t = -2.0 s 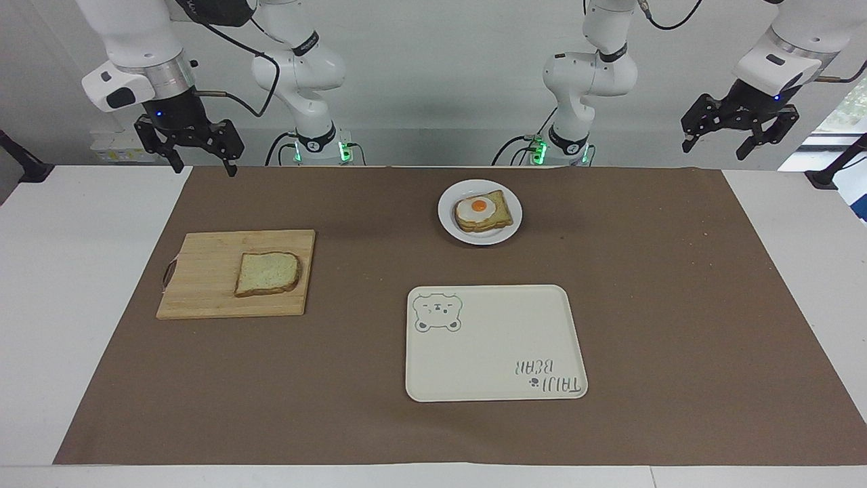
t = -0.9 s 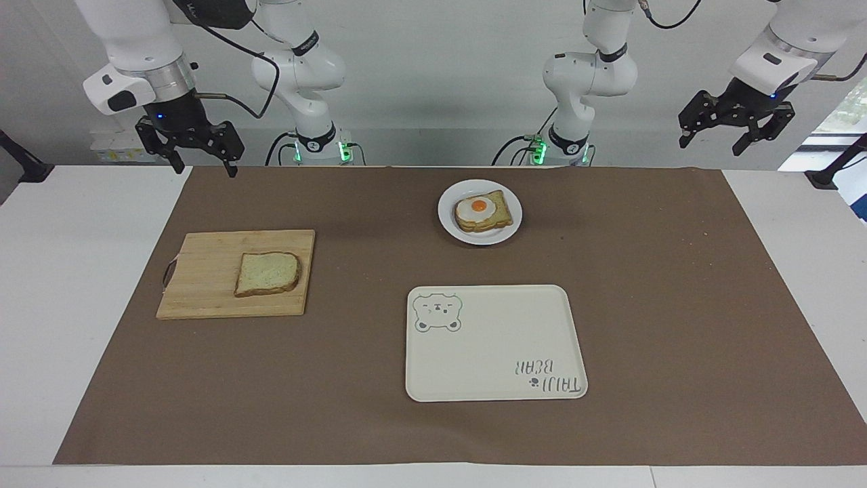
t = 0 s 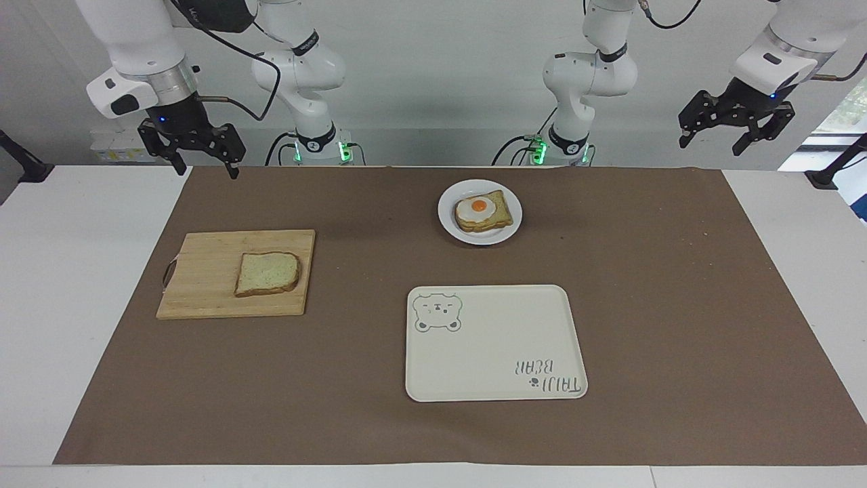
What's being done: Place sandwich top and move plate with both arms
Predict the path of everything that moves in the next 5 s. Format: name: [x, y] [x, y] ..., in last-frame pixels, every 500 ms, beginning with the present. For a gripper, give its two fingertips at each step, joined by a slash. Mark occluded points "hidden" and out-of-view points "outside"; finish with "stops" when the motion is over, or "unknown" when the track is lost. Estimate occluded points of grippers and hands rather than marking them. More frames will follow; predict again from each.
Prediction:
plain bread slice: [268, 272] [268, 272] [268, 272] [268, 272] [268, 272] [268, 272] [268, 272] [268, 273] [266, 274] [266, 268] [267, 252]
robot's right gripper: [184, 172]/[233, 175] [187, 186]/[236, 189] [190, 221]/[236, 222] [194, 266]/[236, 265] [207, 271]/[246, 269] [218, 272]/[254, 270] [220, 274]/[253, 271] [236, 275]/[250, 274] [241, 275]/[246, 275] [237, 276]/[239, 276] [236, 258]/[238, 257]

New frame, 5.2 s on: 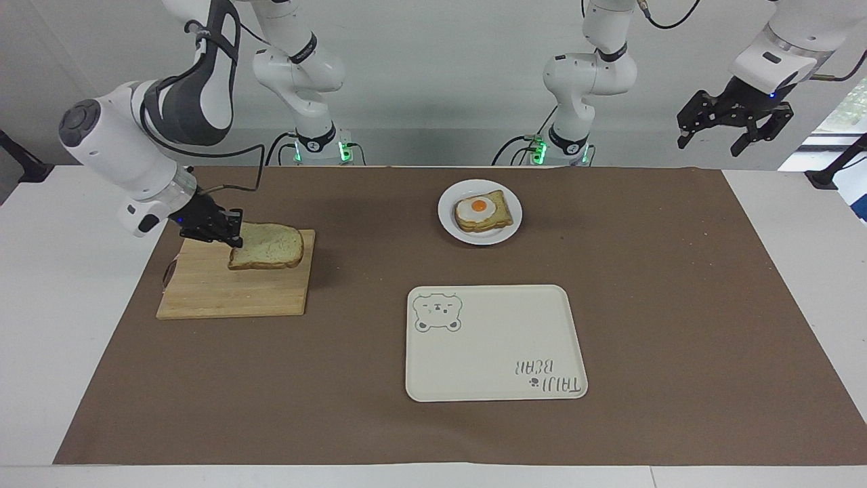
plain bread slice: [267, 245] [311, 230] [349, 225] [426, 221] [479, 216] [492, 216] stops
robot's left gripper: [684, 144]/[733, 151] [684, 144]/[733, 151] [684, 144]/[733, 151] [684, 144]/[733, 151] [684, 144]/[733, 151] [684, 144]/[733, 151] [684, 144]/[733, 151] [682, 144]/[731, 151] [681, 148]/[731, 155] [649, 156]/[693, 169] [598, 173]/[630, 188]
robot's right gripper: [236, 245]/[239, 245] [279, 231]/[281, 230] [359, 221]/[361, 220] [434, 213]/[437, 213] [455, 211]/[458, 211] [467, 214]/[469, 213] [461, 214]/[465, 214] [446, 217]/[476, 211] [394, 212]/[432, 207] [326, 217]/[367, 217] [283, 194]/[329, 199]

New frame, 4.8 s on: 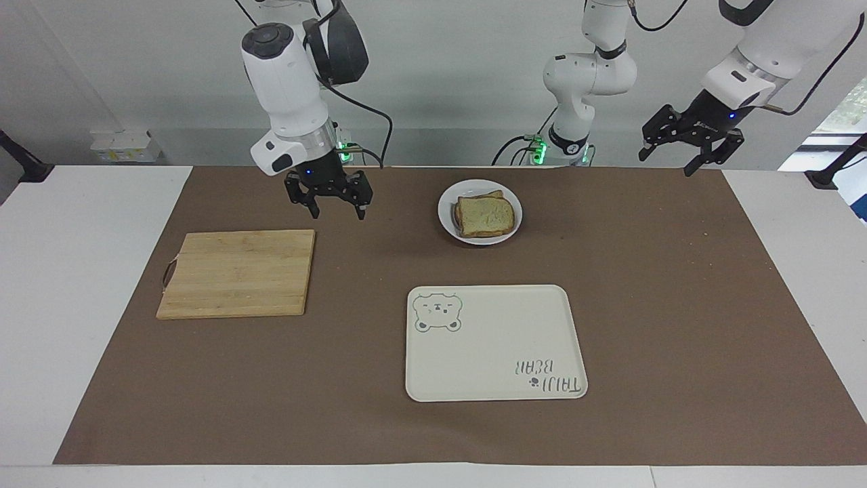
robot's left gripper: [613, 169]/[648, 184] [568, 186]/[595, 202] [542, 195]/[563, 210] [522, 200]/[538, 212] [520, 204]/[533, 213] [516, 208]/[528, 216] [515, 209]/[524, 215] [512, 209]/[521, 214] [507, 210]/[513, 212] [508, 210]/[510, 211] [517, 216]/[518, 216]
robot's right gripper: [297, 202]/[343, 205] [240, 181]/[286, 189] [178, 159]/[221, 171] [174, 167]/[220, 174] [207, 173]/[254, 178] [194, 166]/[241, 172] [191, 159]/[239, 163] [193, 159]/[241, 163] [185, 159]/[232, 164] stops

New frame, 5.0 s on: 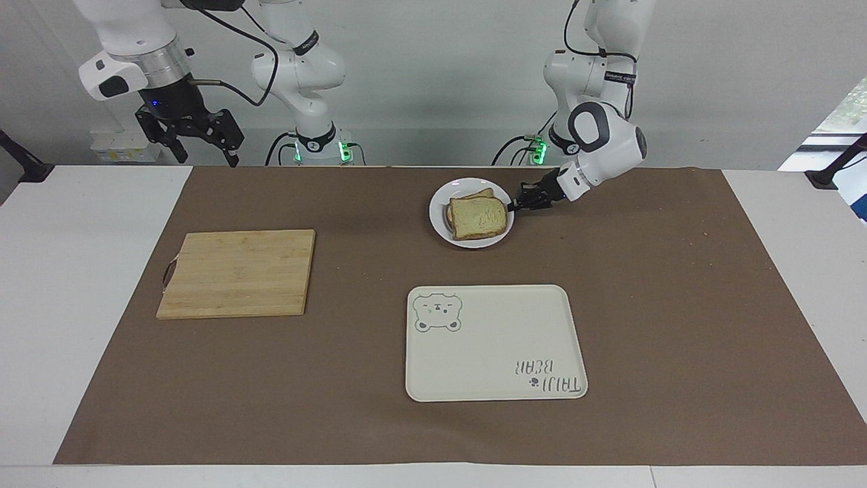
plain bread slice: [478, 218] [507, 247] [521, 289] [511, 338] [506, 354] stops
round white plate: [471, 213] [502, 239] [513, 282] [505, 330] [497, 346] stops
toast with fried egg: [475, 211] [506, 236] [516, 278] [507, 326] [500, 343] stops
robot's left gripper: [516, 216]/[518, 216] [545, 229]/[546, 230] [561, 271]/[562, 271] [552, 310]/[553, 311] [542, 328]/[544, 329] [551, 325]/[571, 331] [607, 310]/[640, 321] [698, 253]/[748, 266] [718, 179]/[769, 186] [713, 156]/[766, 161] [713, 155]/[766, 160]

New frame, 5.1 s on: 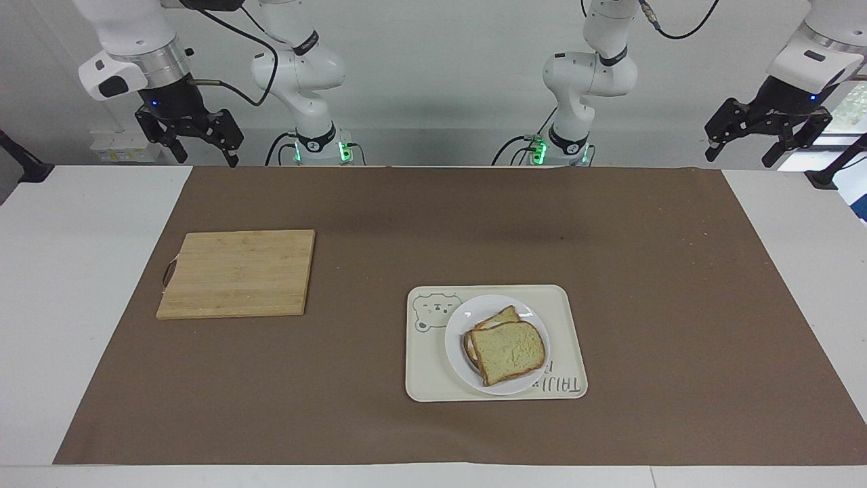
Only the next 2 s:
robot's left gripper: [713, 154]/[765, 158] [696, 138]/[745, 144] [692, 139]/[741, 145] [696, 145]/[746, 151] [699, 146]/[749, 148]

